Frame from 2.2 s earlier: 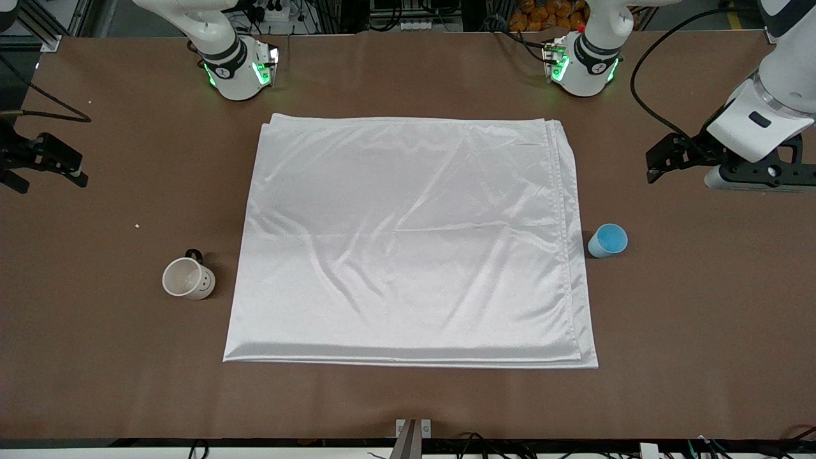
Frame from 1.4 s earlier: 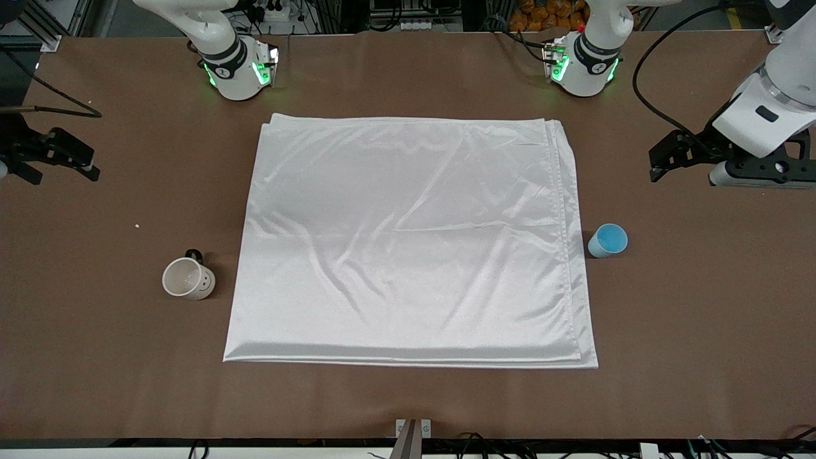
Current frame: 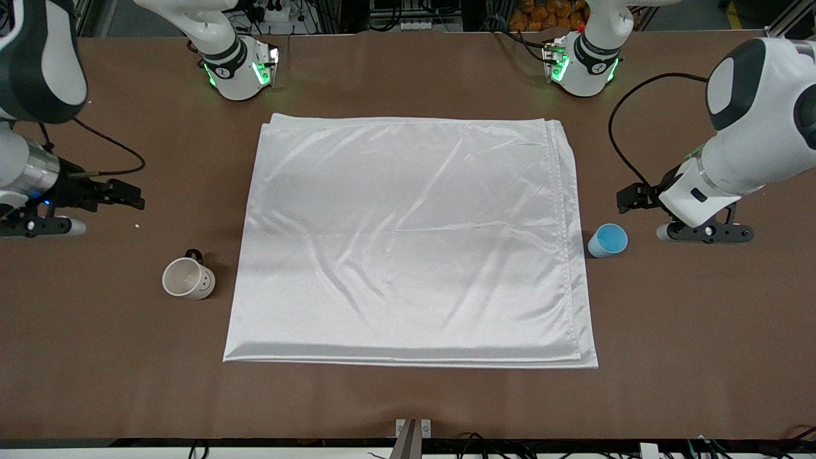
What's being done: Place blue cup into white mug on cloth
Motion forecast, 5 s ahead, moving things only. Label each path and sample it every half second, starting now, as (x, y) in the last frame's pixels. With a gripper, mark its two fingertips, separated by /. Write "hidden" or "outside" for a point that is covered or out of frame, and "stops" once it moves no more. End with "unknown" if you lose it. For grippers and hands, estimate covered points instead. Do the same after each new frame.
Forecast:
white mug: (189, 277) (189, 277) (189, 277) (189, 277) (186, 279) (183, 281) (215, 279) (257, 274) (318, 251) (370, 235) (399, 231)
blue cup: (607, 241) (607, 241) (607, 241) (605, 243) (603, 246) (602, 247) (601, 249) (601, 252) (621, 255) (655, 251) (670, 249)
robot's left gripper: (622, 210)/(667, 212) (607, 233)/(648, 234) (590, 243)/(627, 244) (582, 241)/(617, 242) (576, 241)/(610, 242) (576, 243)/(603, 243) (587, 244)/(591, 244) (592, 247)/(594, 247) (608, 254)/(610, 254) (646, 240)/(648, 240) (662, 239)/(664, 239)
robot's right gripper: (97, 207)/(141, 205) (141, 233)/(178, 232) (158, 242)/(193, 241) (163, 251)/(195, 249) (175, 256)/(189, 255) (175, 259)/(182, 259) (201, 259)/(208, 258) (252, 248)/(259, 248) (319, 219)/(327, 219) (374, 203)/(381, 204) (399, 204)/(406, 206)

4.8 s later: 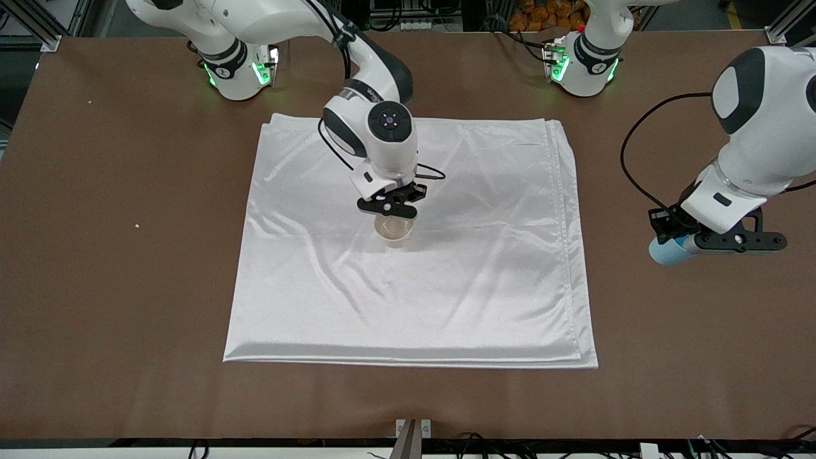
white mug: (394, 228) (405, 235) stops
blue cup: (671, 250) (667, 248) (655, 244) (603, 240) hidden (458, 218) (439, 224) (423, 224) (414, 229) (410, 234) (408, 236)
robot's left gripper: (661, 240)/(663, 240) (658, 238)/(660, 239) (645, 234)/(647, 234) (593, 231)/(595, 231) (520, 223)/(522, 223) (448, 220)/(449, 220) (419, 225)/(421, 225) (406, 226)/(407, 226) (398, 227)/(400, 227) stops
robot's right gripper: (394, 201)/(401, 202) (407, 212)/(413, 213) (402, 214)/(422, 219) (363, 192)/(401, 203) (278, 179)/(323, 184) (144, 169)/(194, 168) (69, 170)/(121, 160) (68, 171)/(122, 161) (73, 171)/(126, 161) (71, 172)/(124, 162) (63, 173)/(116, 165)

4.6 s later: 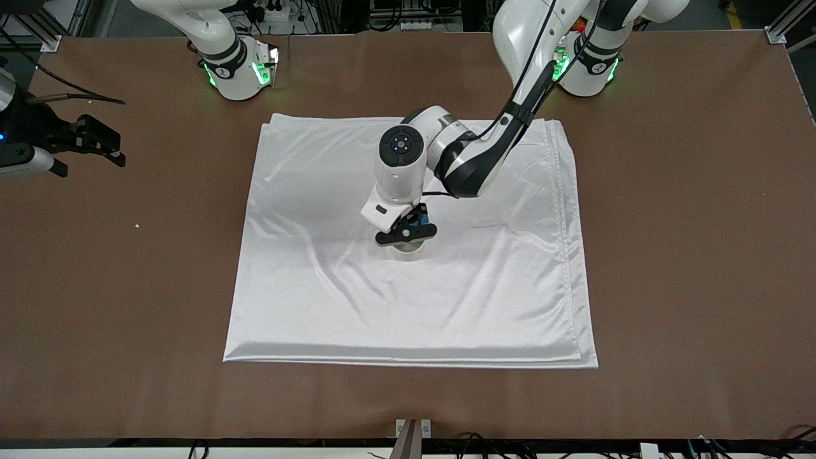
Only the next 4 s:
robot's left gripper: (396, 226)/(398, 226) (391, 229)/(403, 227) (380, 231)/(411, 225) (423, 215)/(463, 206) (515, 184)/(561, 180) (580, 160)/(628, 161) (634, 152)/(685, 155) (667, 166)/(721, 169) (674, 166)/(728, 169)

